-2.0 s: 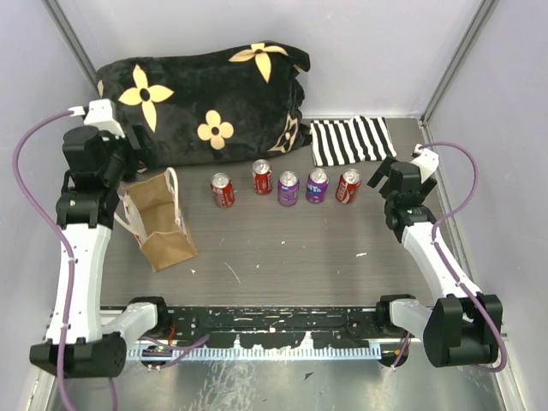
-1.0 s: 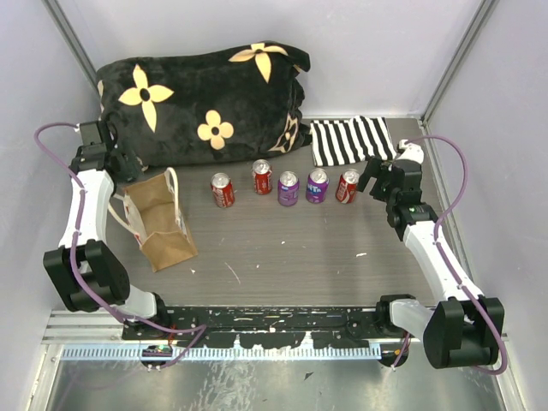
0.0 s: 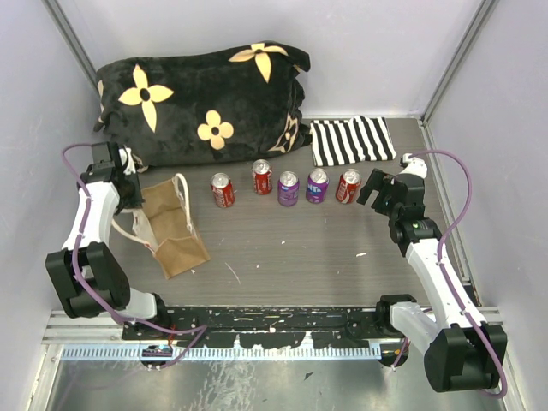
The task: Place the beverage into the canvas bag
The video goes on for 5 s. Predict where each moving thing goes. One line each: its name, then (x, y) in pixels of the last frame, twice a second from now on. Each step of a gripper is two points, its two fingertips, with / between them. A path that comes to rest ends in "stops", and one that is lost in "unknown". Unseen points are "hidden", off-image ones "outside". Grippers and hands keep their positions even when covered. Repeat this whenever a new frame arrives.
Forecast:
canvas bag with watermelon print: (170, 226) (177, 212) (194, 220) (225, 231) (249, 234) (261, 240) (265, 243) stops
robot's left gripper: (139, 206)/(139, 206) (150, 175)/(150, 175) (183, 175)/(183, 175) (219, 186)/(219, 186) (236, 197)/(236, 197) (246, 203)/(246, 203) (242, 206)/(242, 206) (236, 200)/(263, 195) (209, 159)/(238, 155) (191, 157)/(220, 153) (193, 162)/(222, 158)
robot's right gripper: (363, 190)/(391, 200) (362, 191)/(390, 201) (360, 188)/(387, 198) (360, 188)/(387, 198) (361, 190)/(389, 199) (363, 187)/(392, 195) (363, 188)/(392, 197) (363, 189)/(392, 197) (357, 162)/(384, 169) (349, 169)/(373, 174) (341, 175)/(367, 180)

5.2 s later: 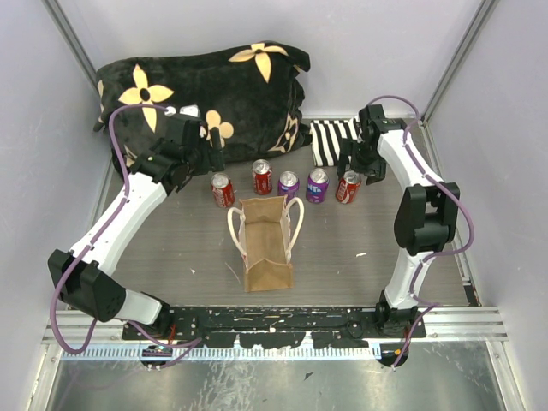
red cola can: (348, 186) (348, 187) (348, 187) (348, 186) (348, 186) (352, 167) (316, 163) (274, 173) (261, 207) (258, 213) (258, 218)
robot's right gripper: (340, 179)/(366, 183) (345, 180)/(360, 183) (343, 180)/(362, 183) (341, 180)/(363, 183) (341, 181)/(362, 184) (343, 170)/(365, 173) (313, 145)/(337, 146) (262, 162)/(287, 160) (249, 204)/(273, 196) (246, 211)/(269, 203) (248, 222)/(269, 214)

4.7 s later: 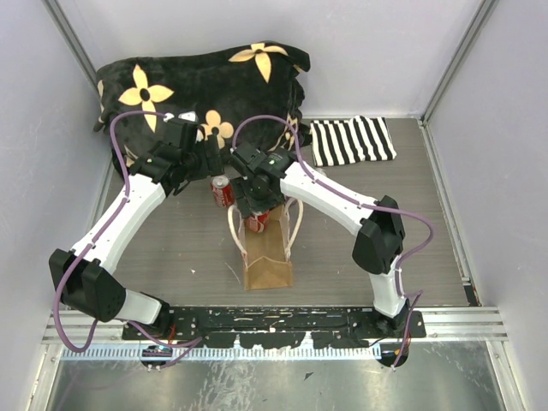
robot's left gripper: (193, 172)/(221, 167) (194, 172)/(221, 167) (195, 175)/(222, 170) (197, 176)/(224, 171) (199, 177)/(226, 172) (202, 181)/(228, 179) (205, 185)/(230, 186) stops
robot's right gripper: (247, 217)/(269, 209) (247, 223)/(268, 215) (246, 221)/(267, 214) (246, 221)/(268, 212) (243, 220)/(269, 210) (246, 214)/(266, 207) (246, 178)/(269, 173) (315, 151)/(345, 153) (315, 168)/(341, 170) (309, 173)/(334, 175) (307, 180)/(331, 182)

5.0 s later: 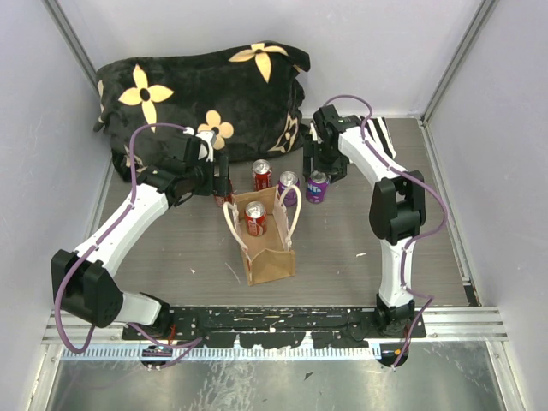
purple Fanta can: (317, 186) (318, 187) (309, 146) (263, 154) (267, 193) (279, 211) (279, 215) (276, 221) (276, 226) stops
robot's right gripper: (307, 181)/(331, 182) (308, 181)/(329, 182) (300, 139)/(322, 143) (256, 146)/(278, 147) (256, 188)/(279, 186) (268, 206)/(292, 203) (267, 208)/(289, 204) (265, 217)/(287, 212) (266, 224)/(287, 218) (267, 225)/(288, 218) (264, 218)/(287, 211)

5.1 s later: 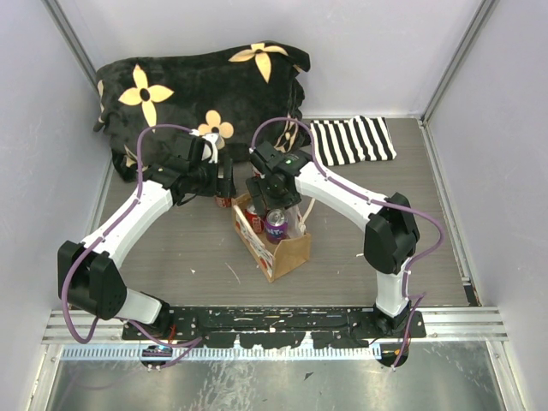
robot's left gripper: (210, 189)/(234, 191) (223, 193)/(245, 198) (228, 187)/(248, 194) (229, 205)/(248, 214) (214, 204)/(235, 212) (207, 193)/(229, 199) (207, 192)/(229, 198) (208, 193)/(231, 199) (196, 202)/(216, 201) (206, 224)/(223, 222) (217, 229)/(233, 227)
robot's right gripper: (262, 215)/(286, 207) (260, 203)/(282, 196) (261, 187)/(281, 181) (259, 204)/(276, 197) (248, 211)/(270, 202) (247, 221)/(268, 211) (246, 220)/(265, 211) (243, 221)/(261, 210) stops

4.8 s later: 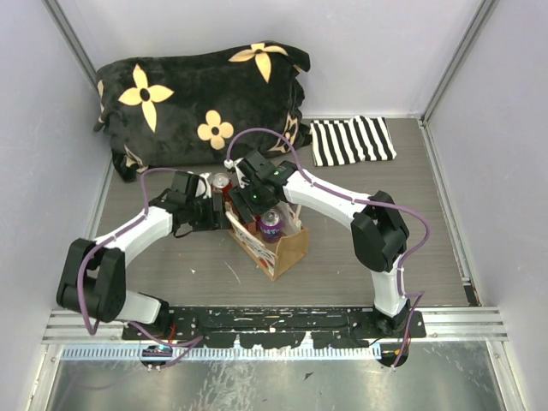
robot's left gripper: (215, 227)/(231, 225) (221, 226)/(236, 225) (222, 225)/(237, 224) (225, 225)/(240, 225) stops
robot's right gripper: (243, 223)/(259, 212) (240, 224)/(257, 213) (241, 224)/(257, 211) (242, 219)/(259, 207) (243, 222)/(262, 208) (248, 222)/(269, 207) (258, 227)/(280, 212) (262, 228)/(281, 215) (265, 222)/(284, 209) (265, 218)/(284, 206) (261, 217)/(287, 202)

